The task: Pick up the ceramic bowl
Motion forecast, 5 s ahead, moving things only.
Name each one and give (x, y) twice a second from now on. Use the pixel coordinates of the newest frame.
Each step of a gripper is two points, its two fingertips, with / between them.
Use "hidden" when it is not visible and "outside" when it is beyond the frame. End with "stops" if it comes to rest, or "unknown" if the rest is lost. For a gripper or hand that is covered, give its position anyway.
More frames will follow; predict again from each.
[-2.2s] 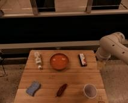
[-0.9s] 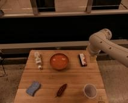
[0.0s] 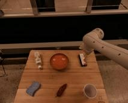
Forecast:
robot's right gripper: (88, 64)/(80, 53) (86, 62)/(76, 53) (83, 61)/(72, 53) (81, 61)/(69, 54) (78, 61)/(66, 56) (76, 62)/(65, 57) (75, 63)/(64, 58) (74, 64)/(63, 59) (73, 64)/(62, 59) stops

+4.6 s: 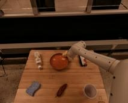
orange ceramic bowl: (59, 62) (59, 61) (59, 61) (59, 60) (59, 60) (59, 60) (59, 59) stops
robot's right gripper: (72, 64)/(62, 60) (72, 64)/(62, 60) (72, 65)/(61, 62) (71, 65)/(62, 64) (68, 66)/(65, 65) (68, 64)/(65, 64) (71, 64)/(62, 64) (71, 63)/(62, 63) (72, 63)/(60, 63) stops

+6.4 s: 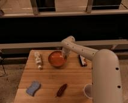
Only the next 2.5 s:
orange ceramic bowl: (57, 59) (59, 58) (60, 58) (63, 57) (64, 56) (65, 55)
robot's right gripper: (67, 63)/(62, 63) (66, 62)/(65, 62) (68, 61)/(68, 61) (71, 60)/(71, 60) (73, 58)/(72, 59) (75, 57)/(74, 57)

